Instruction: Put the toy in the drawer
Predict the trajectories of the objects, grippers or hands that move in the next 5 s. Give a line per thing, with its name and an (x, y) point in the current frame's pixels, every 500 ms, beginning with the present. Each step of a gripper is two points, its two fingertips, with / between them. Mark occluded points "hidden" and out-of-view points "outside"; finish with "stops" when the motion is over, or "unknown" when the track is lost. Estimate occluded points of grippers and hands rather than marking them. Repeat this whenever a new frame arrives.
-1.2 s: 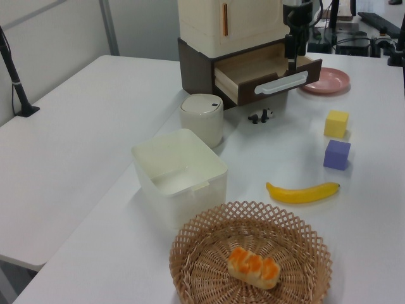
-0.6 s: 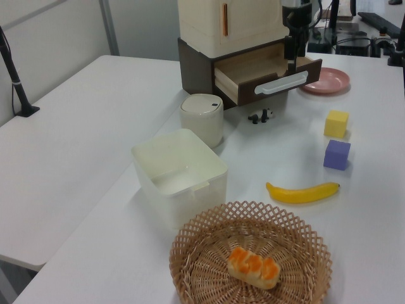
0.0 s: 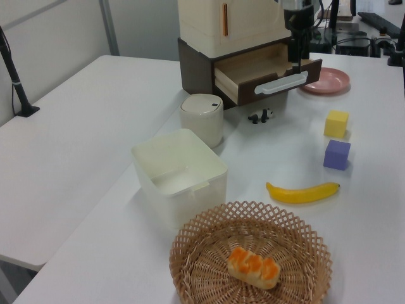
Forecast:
black and white panda toy: (261, 116) (261, 116) (261, 116) (261, 116) (261, 116) (261, 116) (261, 116) (261, 116) (259, 114) (256, 121) (250, 121)
gripper: (305, 59)/(297, 73) (303, 62)/(296, 76) (294, 84)/(283, 99) (284, 110)/(270, 124) (278, 111)/(266, 125) (276, 111)/(265, 124) (275, 108)/(264, 121) (269, 111)/(262, 122) (264, 113)/(260, 120) (261, 119)/(257, 127) (255, 126)/(250, 133)

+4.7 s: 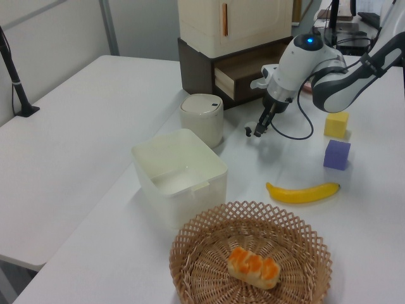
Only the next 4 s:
black and white panda toy: (256, 129) (245, 115) (246, 82) (260, 58) (265, 52) (263, 63) (261, 70) stops
gripper: (261, 126)/(257, 134) (251, 115)/(244, 120) (254, 84)/(246, 88) (264, 59)/(256, 60) (275, 54)/(266, 55) (270, 58)/(261, 59) (279, 57)/(261, 61) (292, 54)/(276, 63) (299, 55)/(287, 66)

